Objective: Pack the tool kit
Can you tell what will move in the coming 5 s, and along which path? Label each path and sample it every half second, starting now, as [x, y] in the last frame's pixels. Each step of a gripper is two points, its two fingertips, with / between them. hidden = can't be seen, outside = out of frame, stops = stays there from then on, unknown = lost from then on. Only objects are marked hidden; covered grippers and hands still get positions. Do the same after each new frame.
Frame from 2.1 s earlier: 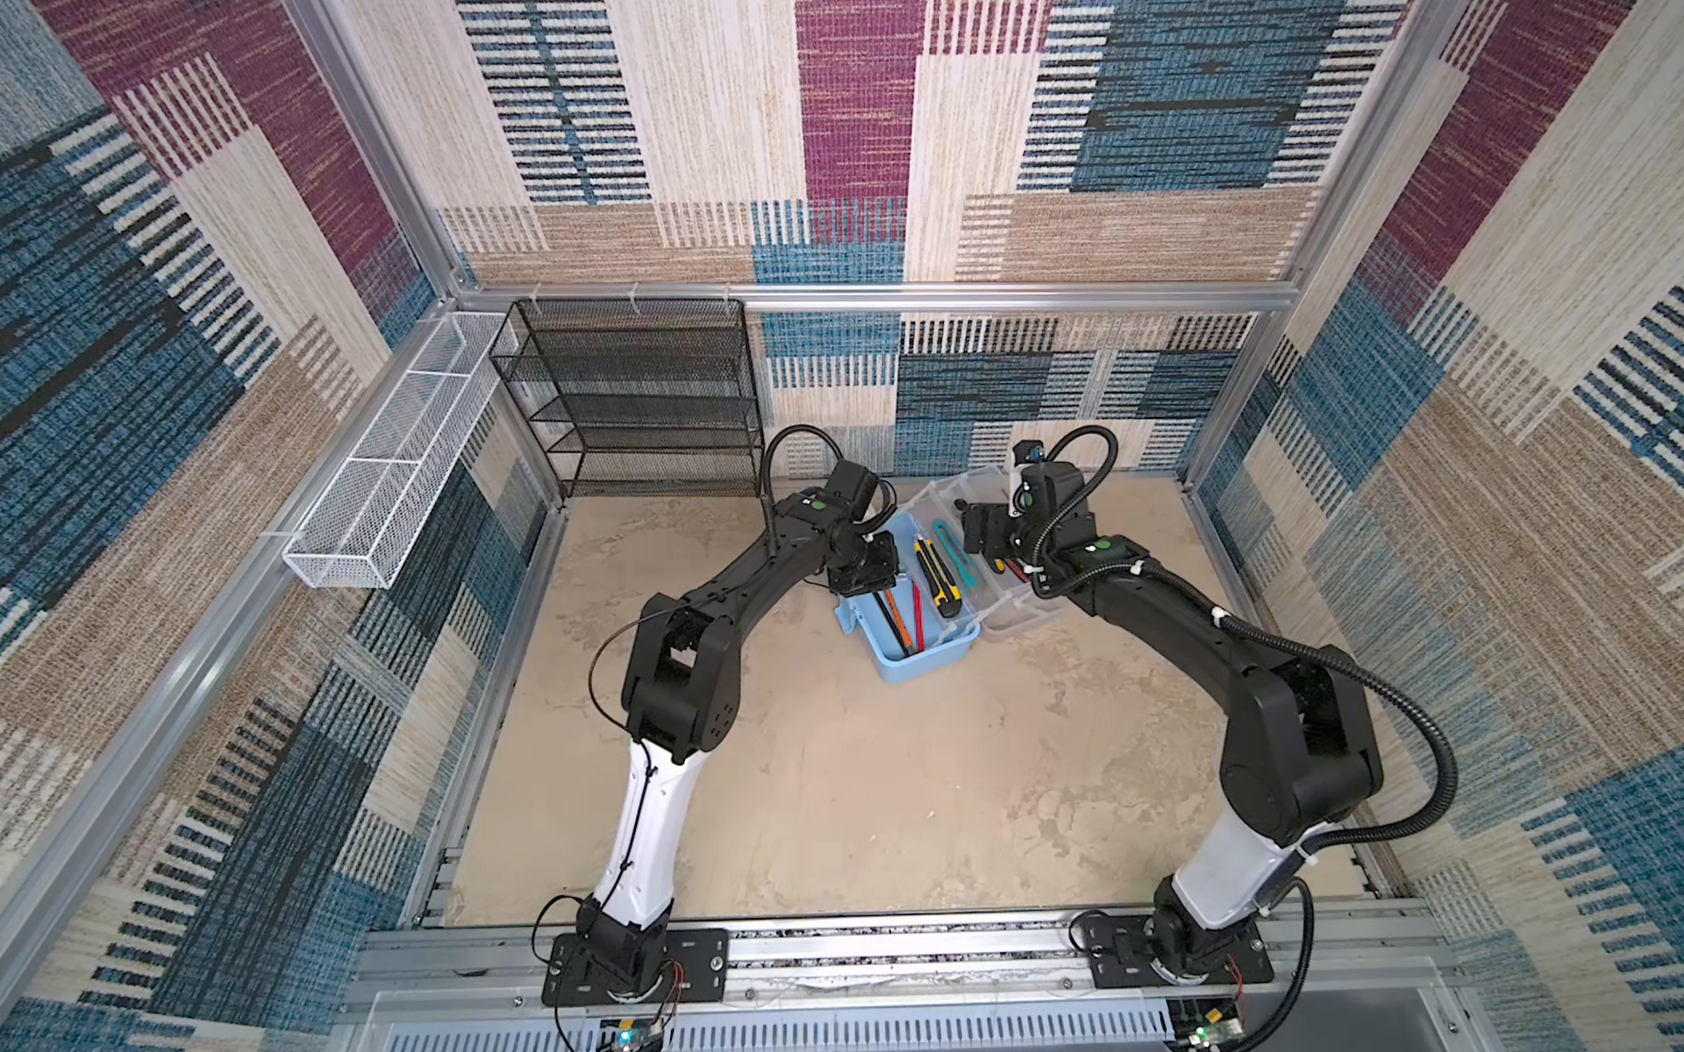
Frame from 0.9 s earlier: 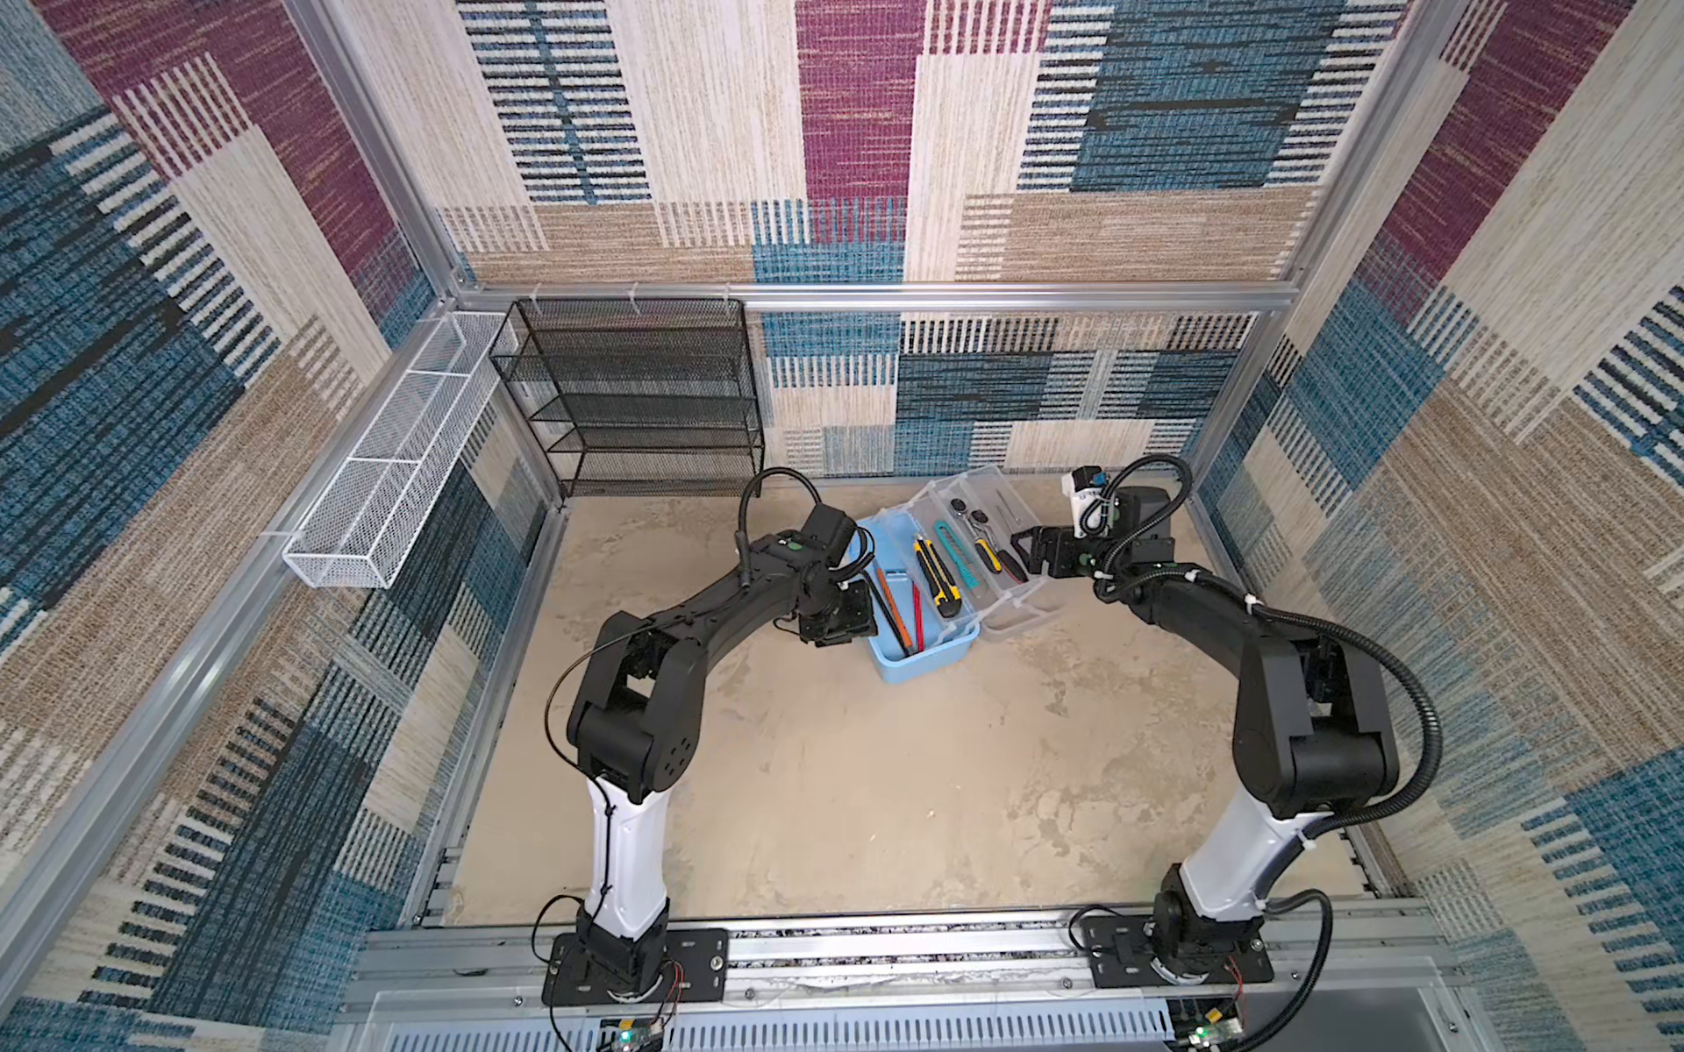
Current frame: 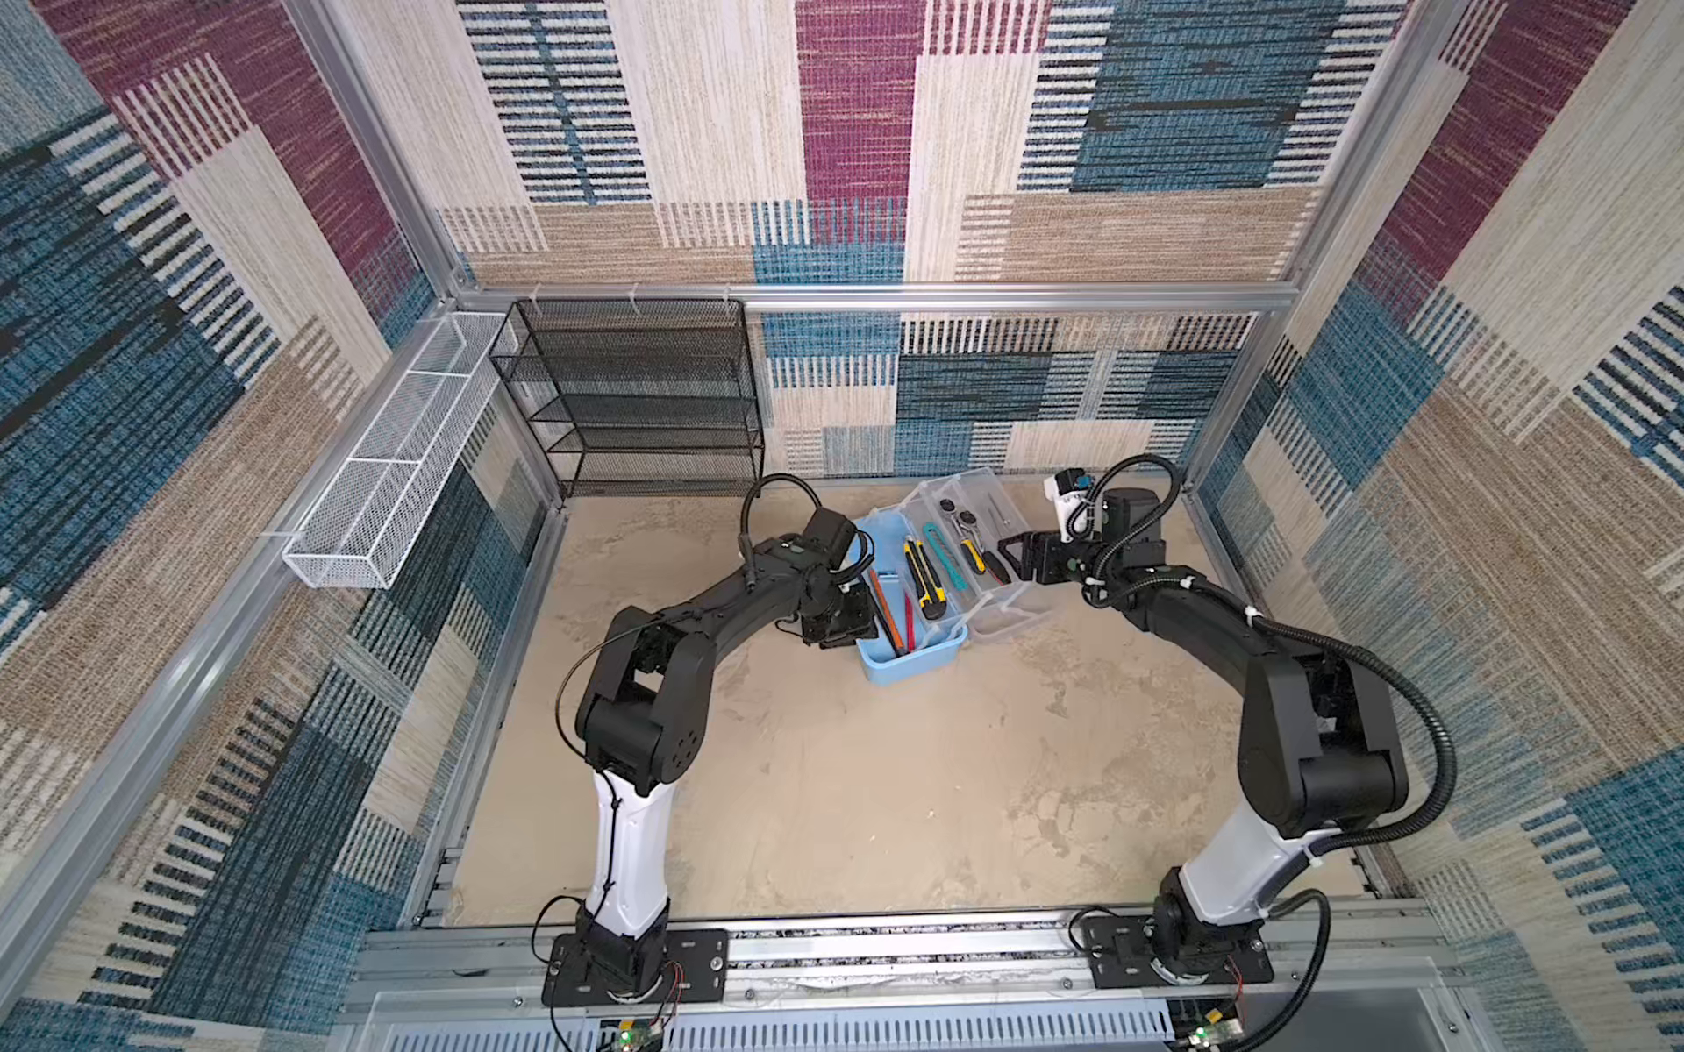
blue toolbox with clear lid: [942, 576] [931, 573] [926, 571] [918, 572] [910, 573] [910, 573] [910, 573] [915, 572] [915, 571] [901, 575] [895, 586]
robot's left gripper: [857, 641]/[879, 635] [853, 645]/[874, 639] [850, 642]/[872, 635] [819, 616]/[843, 608] [859, 559]/[882, 551] [880, 553]/[899, 548] [884, 555]/[898, 551] [882, 556]/[896, 552] [878, 562]/[893, 557] [861, 575]/[878, 570] [821, 611]/[842, 605]
robot's right gripper: [998, 545]/[1033, 541] [976, 546]/[1012, 541] [955, 552]/[991, 547] [942, 554]/[981, 549] [940, 554]/[979, 548] [937, 555]/[977, 549] [935, 542]/[982, 536] [955, 499]/[1012, 493] [999, 528]/[1053, 526] [953, 549]/[984, 542] [933, 544]/[966, 536]

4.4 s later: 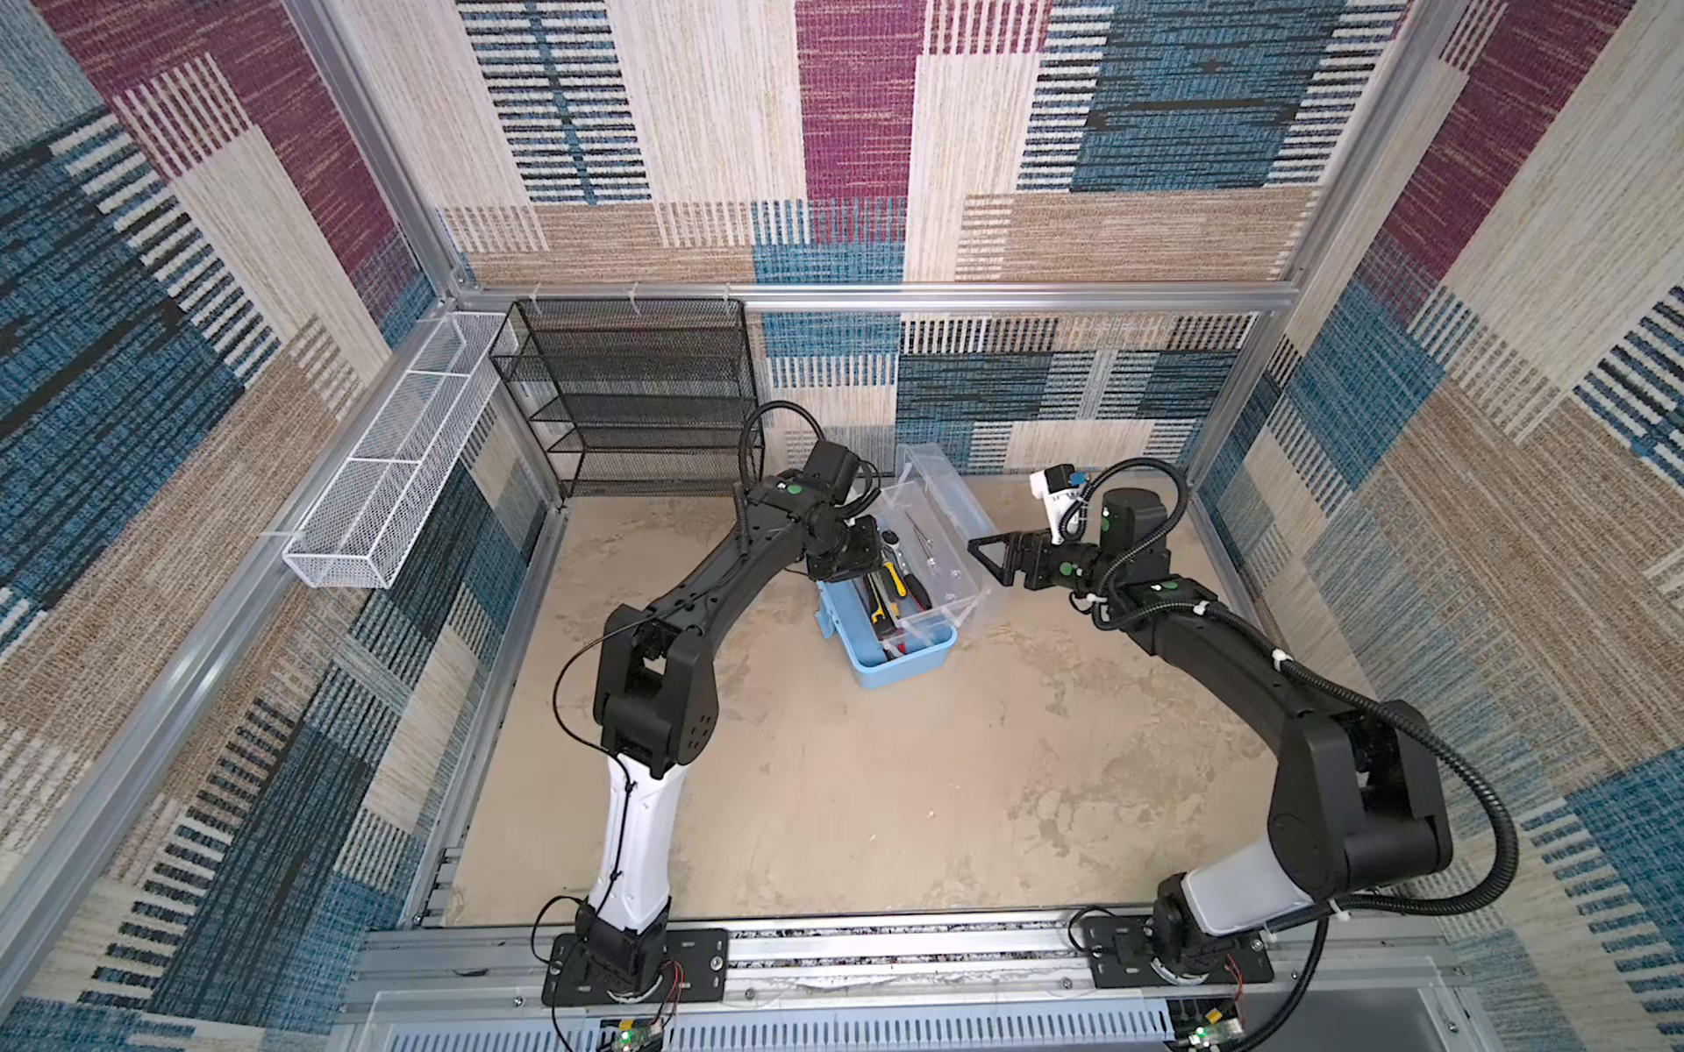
blue toolbox with clear lid: [902, 573] [896, 584] [889, 594] [891, 599] [892, 604] [897, 611] stops
robot's left gripper: [867, 572]/[883, 567] [825, 602]/[845, 596] [818, 632]/[837, 627] [785, 650]/[823, 640] [772, 675]/[818, 667] [783, 695]/[843, 704] [805, 692]/[865, 714] [819, 667]/[879, 683] [813, 650]/[874, 662] [809, 648]/[865, 659] [804, 648]/[858, 660]
robot's right gripper: [968, 545]/[1002, 540] [935, 544]/[966, 535] [889, 550]/[933, 537] [869, 562]/[916, 543] [880, 572]/[920, 547] [896, 594]/[930, 563] [903, 605]/[937, 573] stops

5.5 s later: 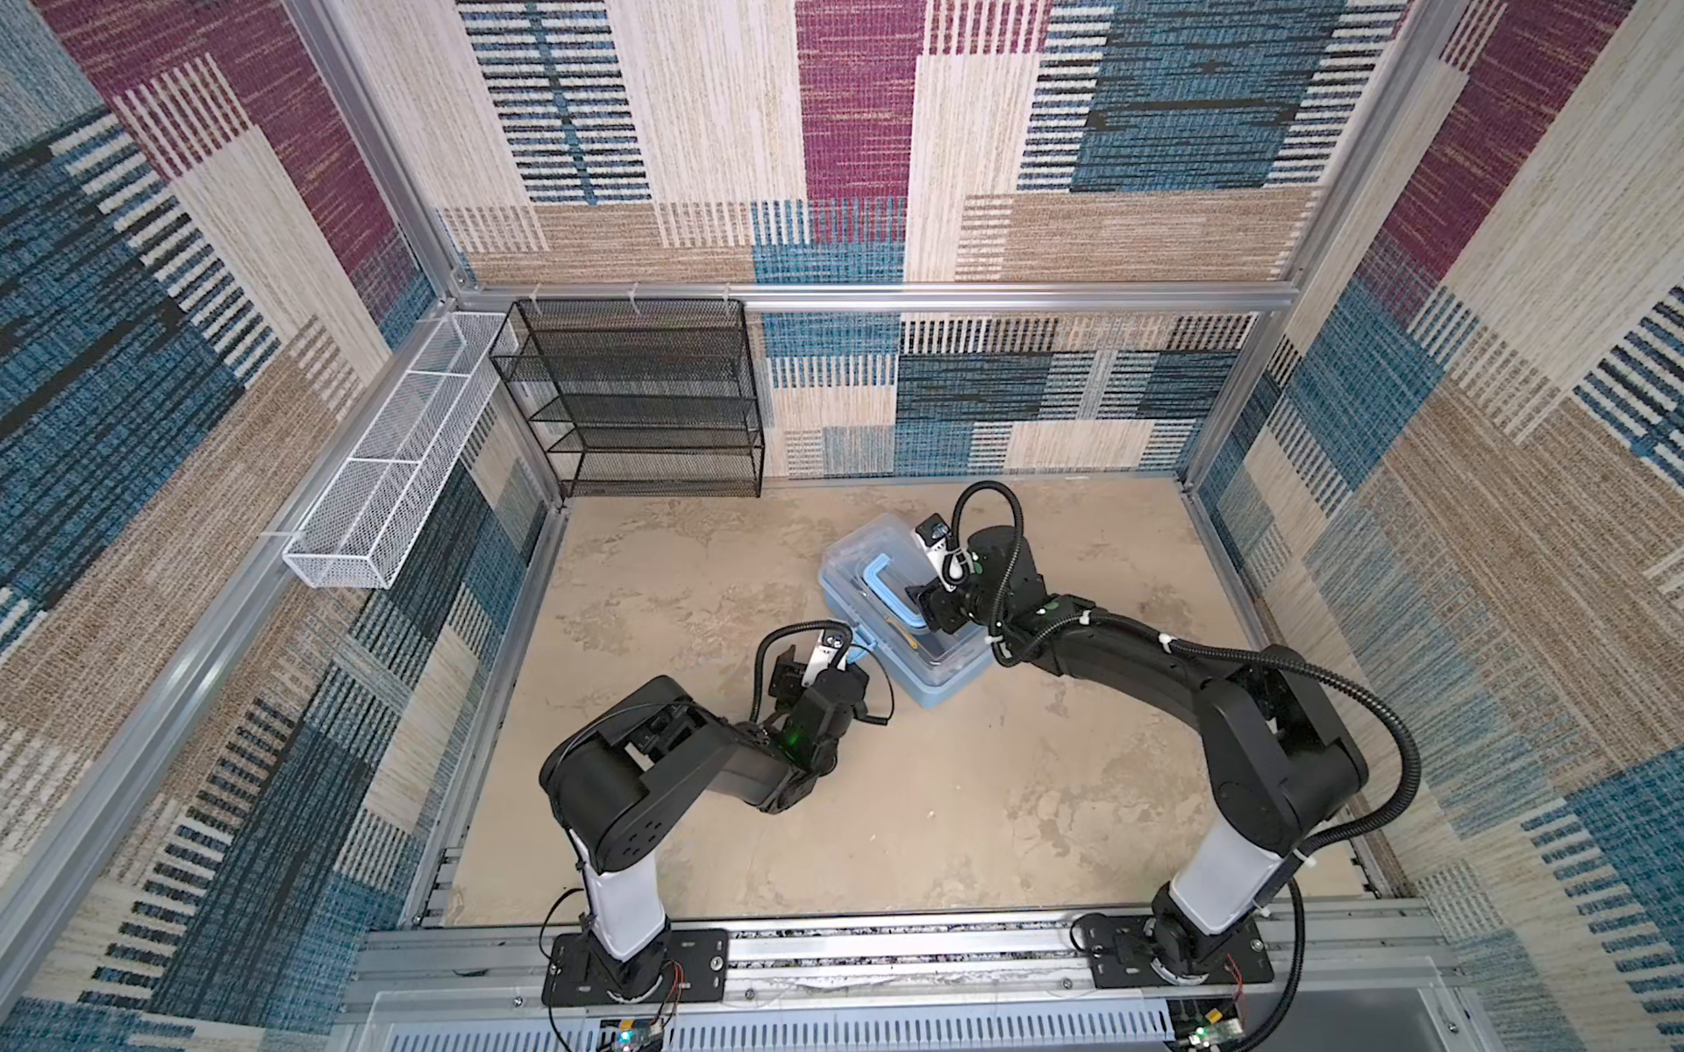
robot's right gripper: [908, 599]/[944, 570] [909, 598]/[945, 569] [909, 598]/[945, 569] [906, 597]/[938, 571] [906, 590]/[929, 574] [897, 586]/[906, 581] [870, 601]/[872, 600] [866, 606]/[867, 605] stops

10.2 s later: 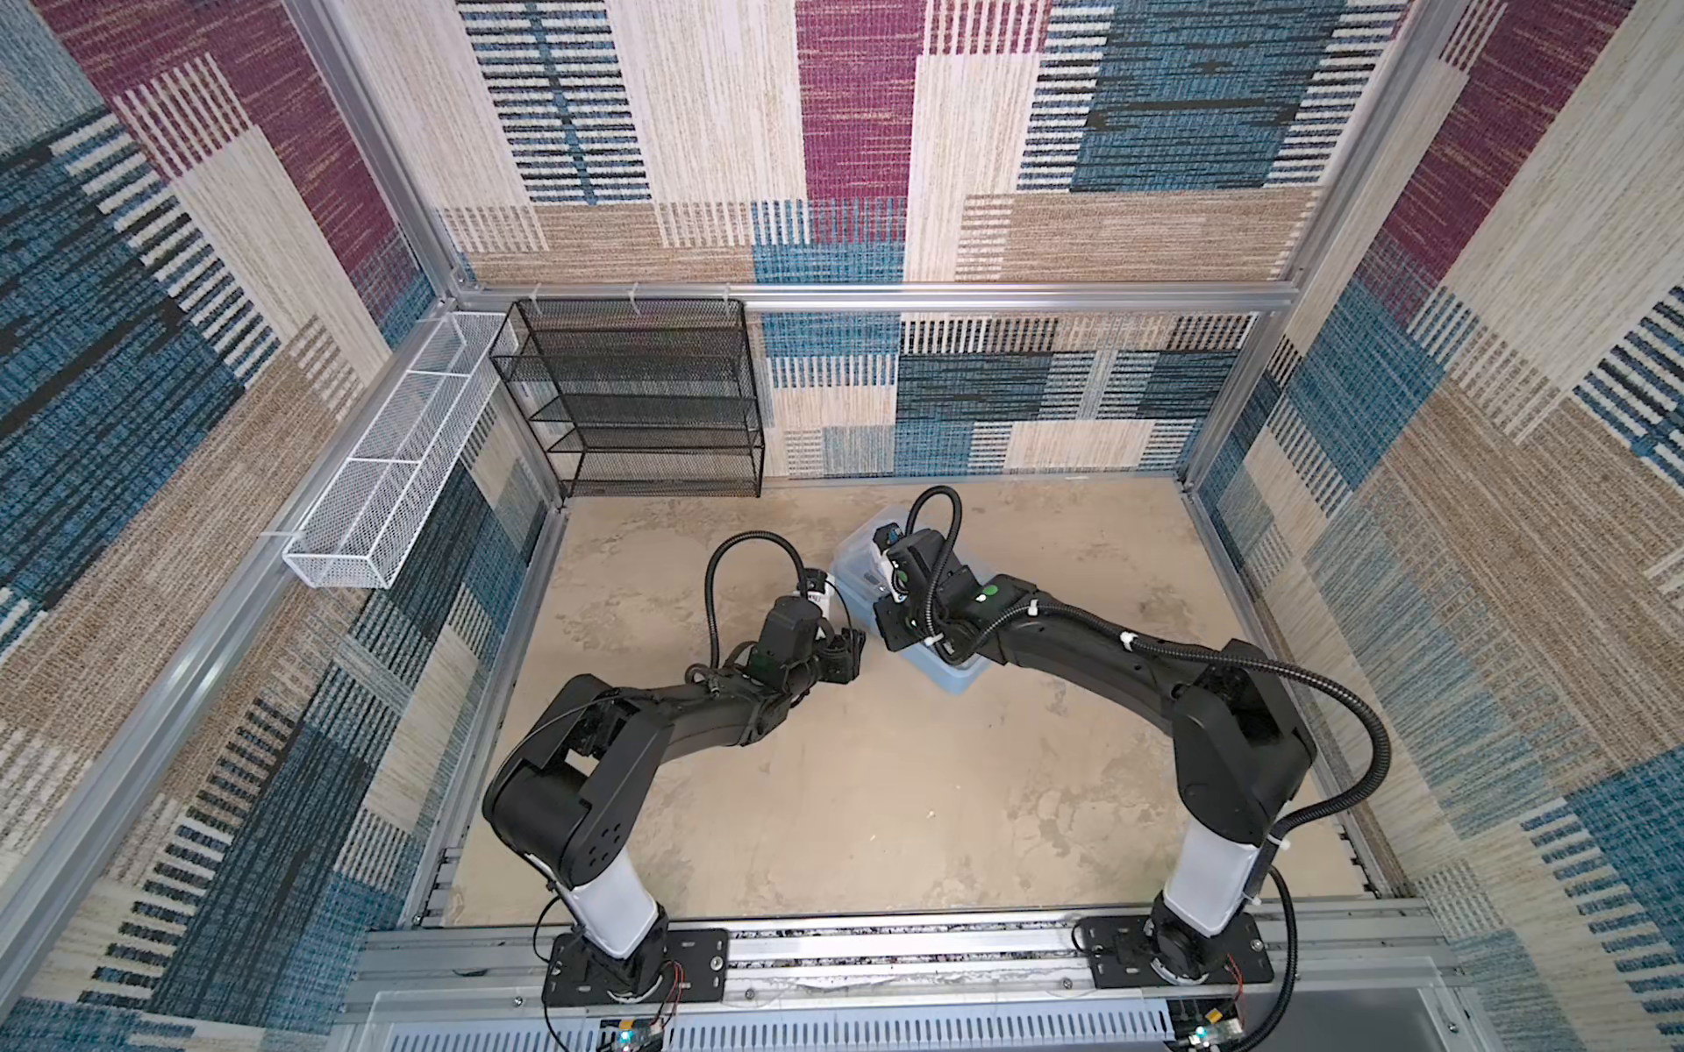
robot's left gripper: [830, 634]/[864, 637] [851, 634]/[876, 636] [858, 636]/[877, 637] [859, 636]/[877, 637] [860, 632]/[878, 634] [863, 631]/[880, 632] [865, 631]/[882, 632] [867, 632]/[883, 633] [870, 628]/[887, 629] [868, 628]/[885, 629] [853, 623]/[871, 624]
robot's right gripper: [880, 613]/[894, 607] [910, 564]/[950, 550] [940, 566]/[995, 543] [939, 571]/[987, 547] [935, 578]/[977, 555] [935, 581]/[971, 559] [936, 581]/[971, 559] [935, 582]/[969, 559] [934, 581]/[968, 558] [934, 575]/[968, 553] [940, 568]/[987, 549]

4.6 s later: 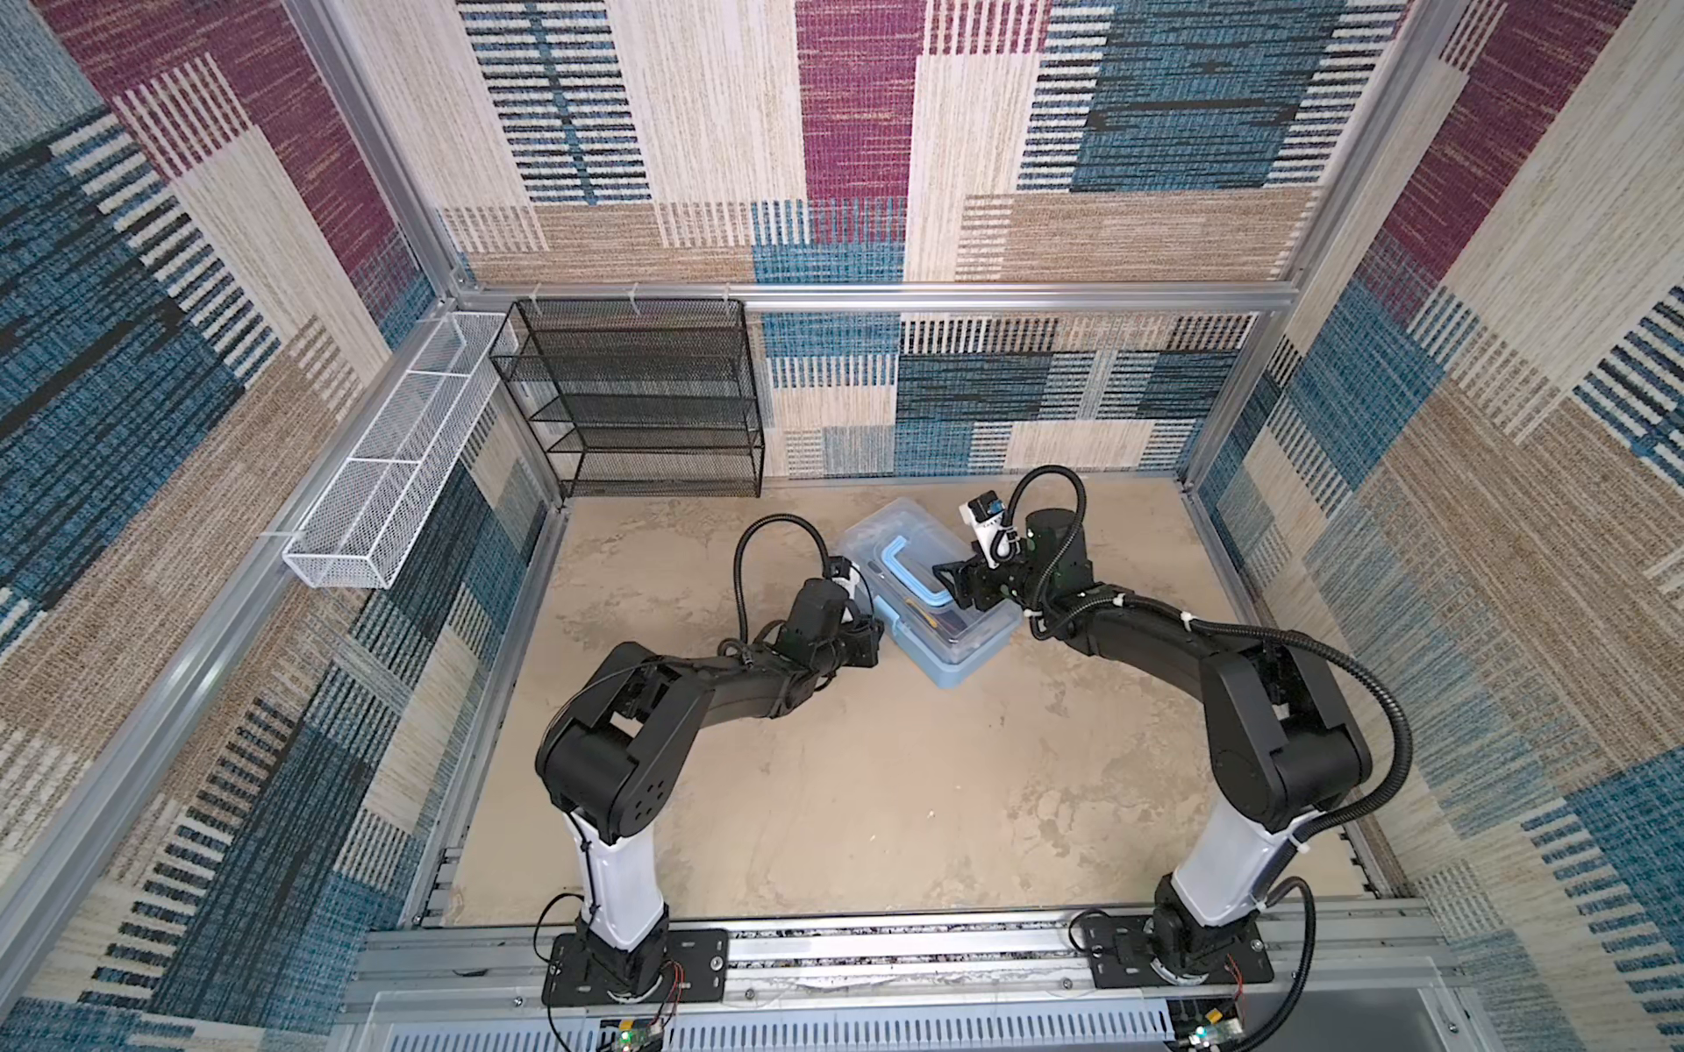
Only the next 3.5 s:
robot's left gripper: [866, 626]/[882, 626] [847, 626]/[865, 627] [777, 627]/[821, 630] [711, 637]/[767, 639] [657, 647]/[719, 647] [634, 658]/[691, 655] [640, 645]/[694, 643] [630, 632]/[695, 628]
robot's right gripper: [935, 573]/[970, 552] [947, 550]/[999, 530] [1055, 593]/[1126, 586] [1087, 613]/[1157, 616] stops

